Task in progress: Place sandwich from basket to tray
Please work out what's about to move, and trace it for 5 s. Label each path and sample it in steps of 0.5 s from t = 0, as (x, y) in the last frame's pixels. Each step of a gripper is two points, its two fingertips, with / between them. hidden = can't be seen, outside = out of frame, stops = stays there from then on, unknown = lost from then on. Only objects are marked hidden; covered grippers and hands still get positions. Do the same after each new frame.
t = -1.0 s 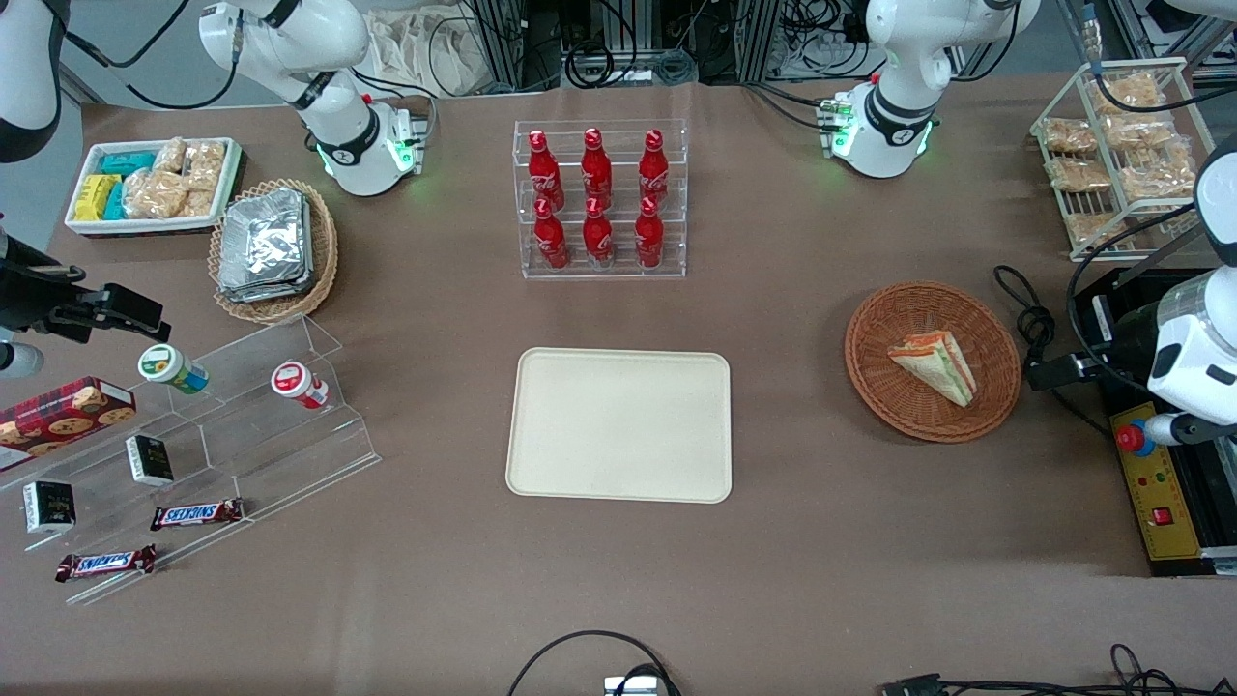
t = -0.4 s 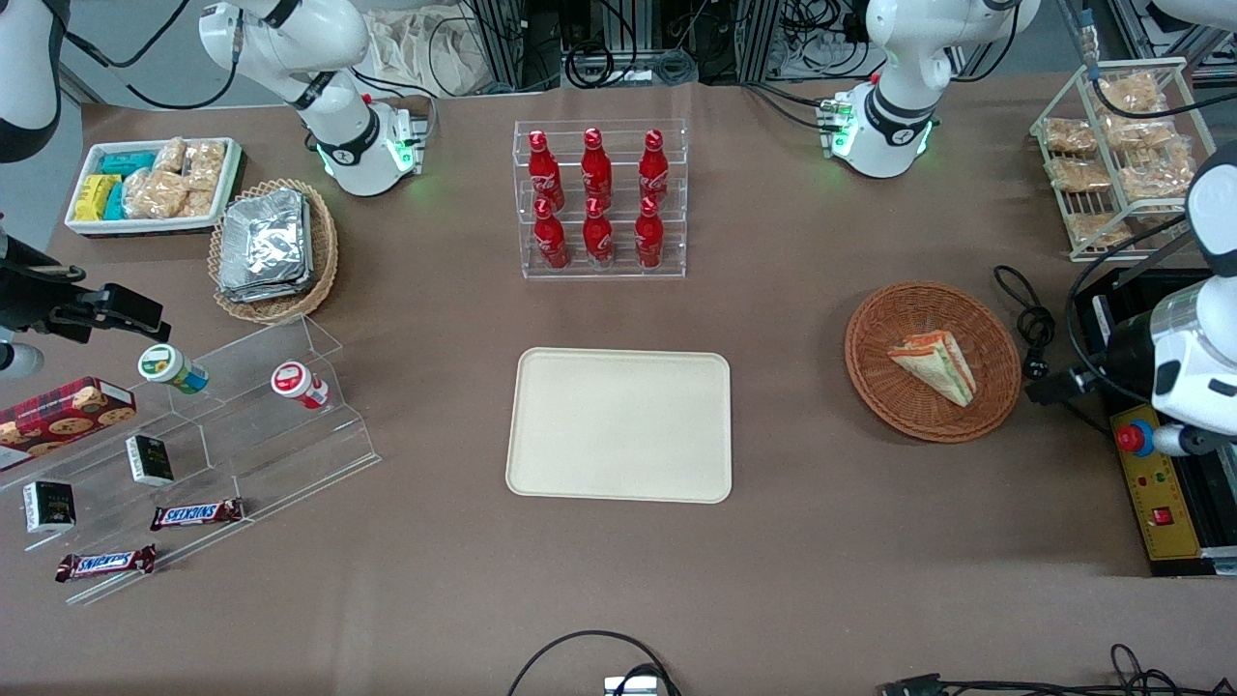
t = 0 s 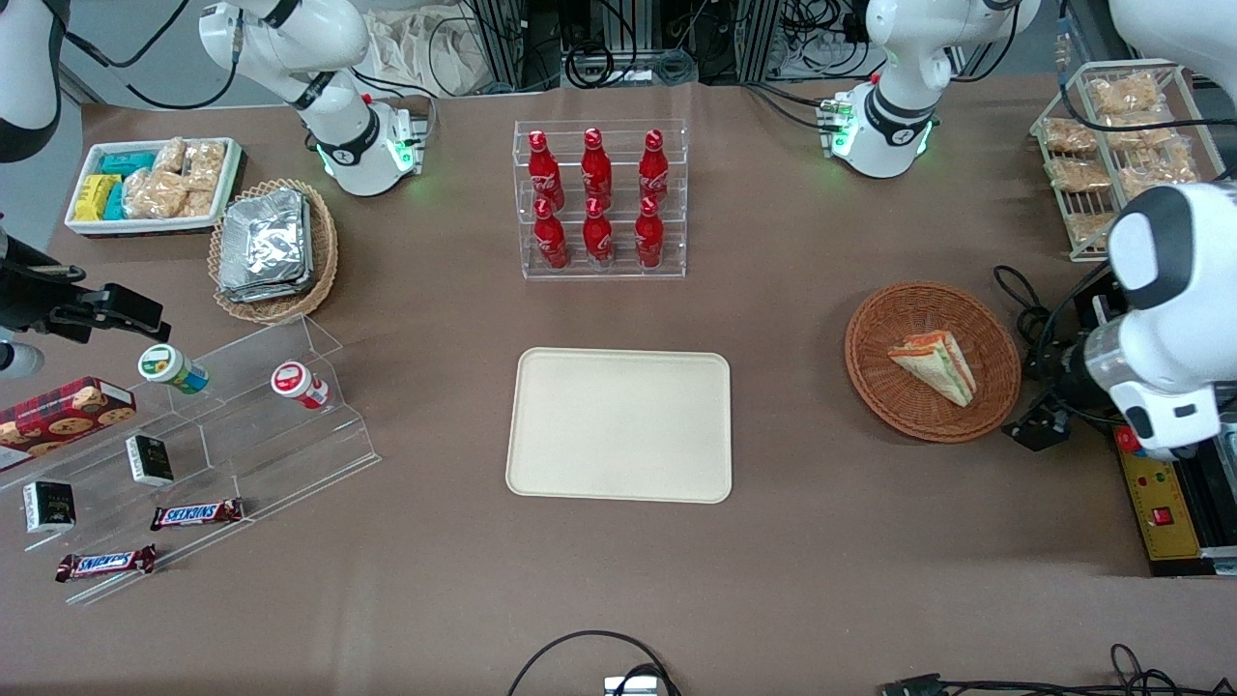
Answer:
triangular sandwich: (935, 365) (935, 365) (935, 365) (935, 365) (936, 366) (944, 370) (967, 378) (910, 384) (816, 388) (722, 392) (700, 402)
gripper: (1007, 430)/(1029, 375) (934, 393)/(950, 343) (919, 364)/(944, 319) (935, 363)/(961, 319) (924, 373)/(948, 331) (939, 370)/(948, 353) (970, 376)/(974, 366) (923, 373)/(933, 366) (802, 379)/(814, 376) (710, 384)/(722, 384) (699, 398)/(709, 398)

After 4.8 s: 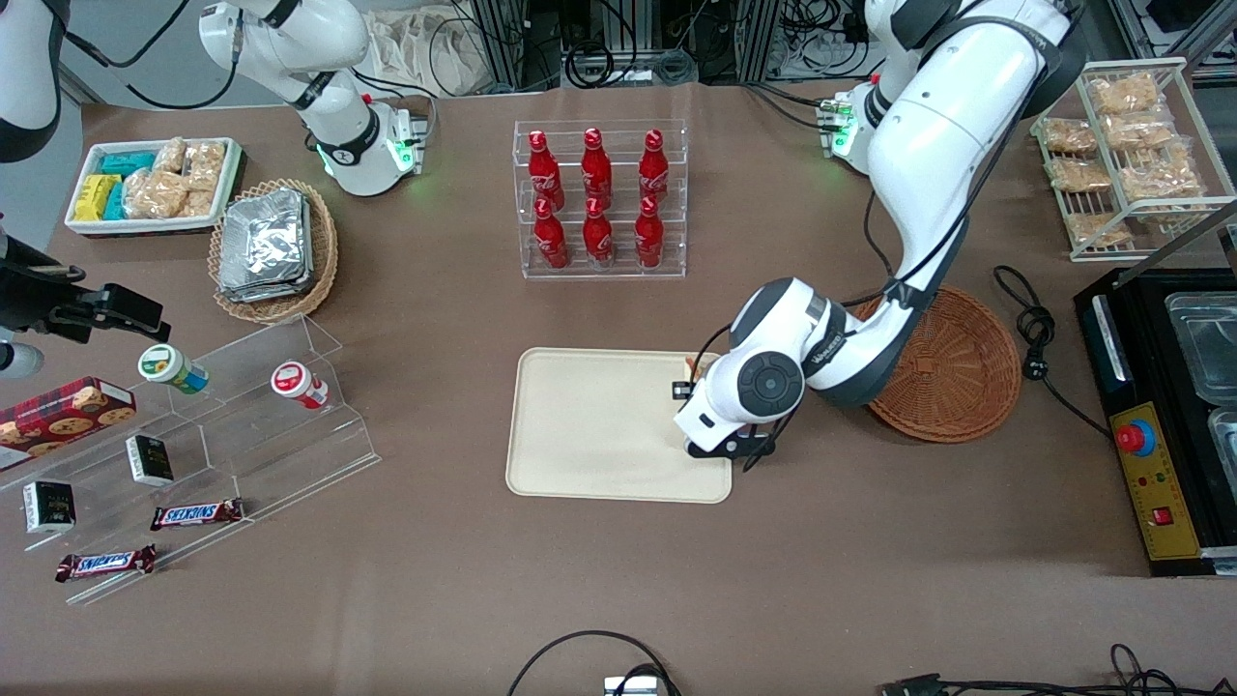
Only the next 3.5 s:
gripper: (699, 392)/(710, 391) (689, 407)/(714, 405) (699, 405)/(753, 398) (751, 369)/(808, 355) (825, 328)/(883, 308) (918, 317)/(985, 304) (993, 311)/(1064, 300) (997, 331)/(1066, 317)

